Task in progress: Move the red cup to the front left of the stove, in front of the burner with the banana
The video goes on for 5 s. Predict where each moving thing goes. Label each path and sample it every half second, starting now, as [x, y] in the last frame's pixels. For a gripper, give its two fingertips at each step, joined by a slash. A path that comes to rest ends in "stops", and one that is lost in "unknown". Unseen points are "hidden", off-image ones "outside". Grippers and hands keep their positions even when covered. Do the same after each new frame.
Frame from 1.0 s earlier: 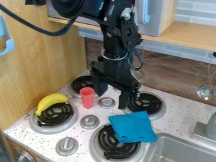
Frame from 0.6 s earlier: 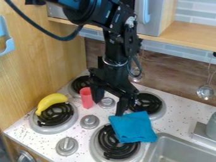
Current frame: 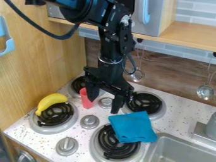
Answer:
red cup: [87, 98] [87, 98] [87, 98] [87, 98] [83, 98] [81, 98] [78, 98] [77, 98] [73, 95] [66, 91] [62, 98]
black robot gripper: [92, 101]/[114, 113] [96, 105]/[117, 114] [88, 95]/[108, 99] [79, 91]/[98, 90] [74, 92]/[93, 91] [74, 92]/[90, 92] [80, 92]/[86, 92] [81, 91]/[85, 92] [78, 90]/[82, 92] [72, 87]/[76, 91] [70, 94]/[74, 97]

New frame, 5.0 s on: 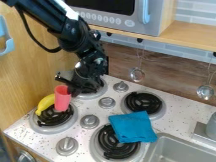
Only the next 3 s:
red cup: [62, 98] [56, 112] [52, 116] [48, 120] [47, 124] [47, 128] [47, 131]
black robot gripper: [70, 94]/[74, 97] [63, 107]/[68, 111] [59, 111]/[63, 115] [55, 115]/[59, 118] [54, 119]/[58, 122] [53, 123]/[58, 126] [53, 126]/[57, 128]

